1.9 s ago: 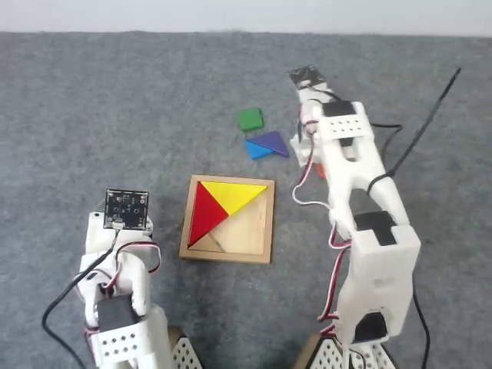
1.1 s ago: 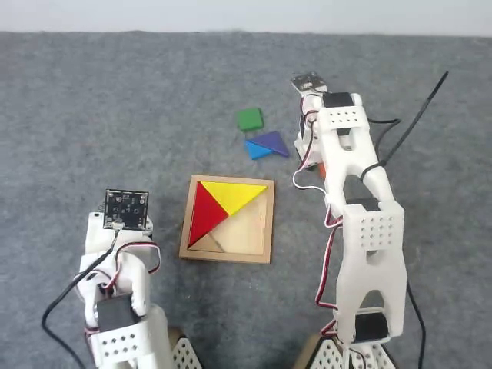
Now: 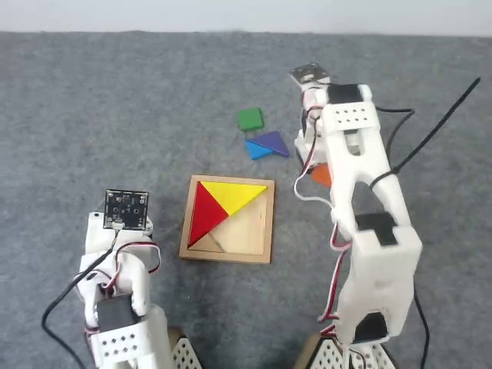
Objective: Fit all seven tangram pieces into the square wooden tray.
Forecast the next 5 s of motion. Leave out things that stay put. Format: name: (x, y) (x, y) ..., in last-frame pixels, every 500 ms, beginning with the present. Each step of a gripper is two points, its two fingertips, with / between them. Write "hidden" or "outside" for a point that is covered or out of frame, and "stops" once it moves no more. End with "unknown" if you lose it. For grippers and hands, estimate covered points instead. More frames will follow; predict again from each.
purple triangle piece: (271, 142) (271, 142) hidden hidden hidden hidden (302, 178) (315, 190) stops
orange parallelogram piece: (327, 175) (311, 181) (314, 174) (318, 167) (319, 164) (319, 164) (320, 163) (321, 163) hidden hidden hidden
small blue triangle piece: (257, 151) (257, 151) (257, 151) (257, 151) (257, 152) (255, 158) (254, 163) stops
right gripper: (314, 172)/(334, 164) (297, 181)/(315, 172) (286, 170)/(307, 161) (276, 160)/(299, 149) (271, 154)/(294, 143) (277, 163)/(298, 151) (289, 180)/(308, 166) (297, 191)/(319, 179) (296, 189)/(324, 182) (299, 184)/(326, 180) (301, 179)/(329, 179)

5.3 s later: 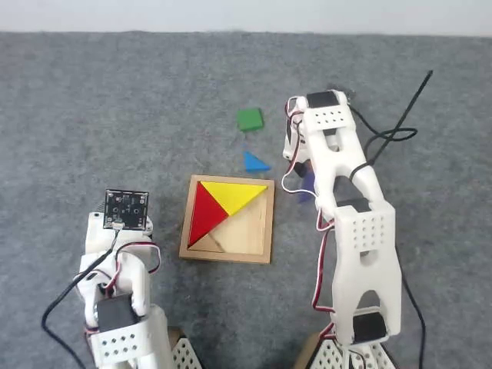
purple triangle piece: (311, 187) (312, 185) (314, 178) (313, 176) (313, 173) (315, 171) (314, 173) (314, 174) (314, 176) (321, 177) (321, 184)
right gripper: (303, 175)/(331, 178) (303, 175)/(330, 177) (303, 174)/(328, 176) (300, 174)/(327, 175) (299, 171)/(326, 171) (303, 156)/(329, 159) (302, 158)/(329, 157) (303, 169)/(328, 163) (305, 180)/(327, 169) (315, 173)/(337, 164) (317, 182)/(337, 170)

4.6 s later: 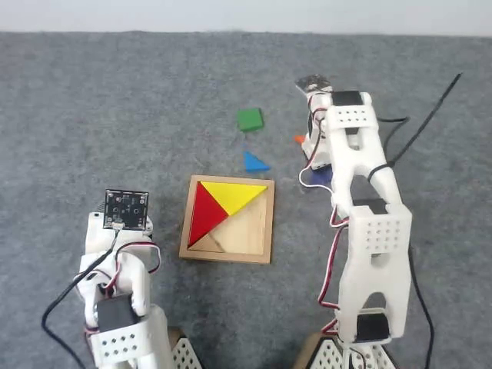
purple triangle piece: (323, 177) (321, 185) (321, 185) (321, 184) (321, 179) (321, 174) (317, 169) (315, 167) (314, 167) (314, 167) (310, 169)
right gripper: (317, 171)/(340, 162) (317, 184)/(337, 172) (320, 173)/(346, 168) (310, 179)/(340, 180) (309, 174)/(335, 174) (307, 172)/(332, 169) (301, 167)/(327, 163) (300, 167)/(325, 162) (304, 170)/(327, 166) (303, 171)/(326, 167) (297, 174)/(321, 168)

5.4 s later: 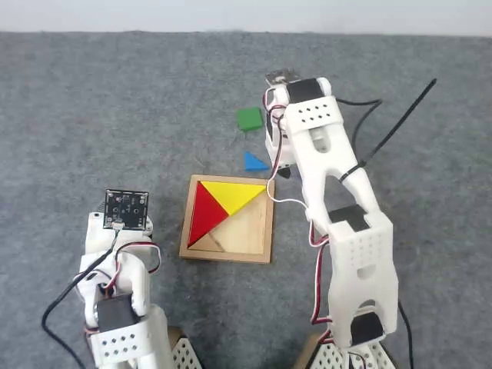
purple triangle piece: (307, 170) (308, 172) (309, 172) (309, 172) (309, 174) (306, 176) (304, 178) (309, 175) (311, 171) (316, 161) (321, 151)
right gripper: (288, 177)/(316, 169) (292, 179)/(319, 172) (296, 177)/(320, 171) (296, 174)/(320, 169) (295, 174)/(319, 168) (293, 180)/(316, 173) (289, 188)/(312, 180) (297, 182)/(315, 177) (301, 178)/(314, 173) (307, 166)/(320, 162) (314, 153)/(326, 152)

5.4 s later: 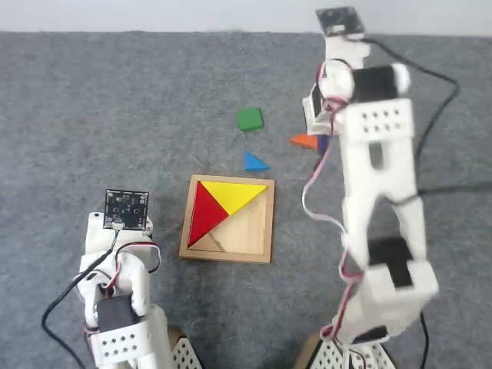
purple triangle piece: (324, 142) (299, 175) (268, 221) (252, 235) (265, 236) (283, 233) (285, 233) hidden hidden (285, 233) (282, 236)
right gripper: (320, 144)/(331, 143) (295, 172)/(304, 173) (264, 221)/(273, 219) (247, 234)/(257, 232) (266, 232)/(278, 229) (306, 221)/(321, 218) (321, 223)/(335, 218) (306, 241)/(318, 229) (291, 259)/(301, 241) (291, 248)/(298, 230) (287, 247)/(290, 229)

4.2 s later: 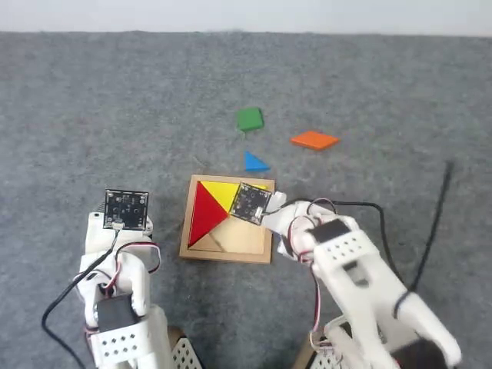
purple triangle piece: (285, 233) (285, 233) (280, 238) (269, 238) (259, 238) (248, 238) (248, 241) (248, 242) (248, 242) stops
right gripper: (290, 254)/(299, 237) (291, 243)/(298, 225) (284, 250)/(285, 231) (272, 245)/(276, 229) (260, 241)/(267, 227) (248, 237)/(258, 224) (250, 239)/(258, 228) (247, 237)/(255, 226) (245, 236)/(252, 226) stops

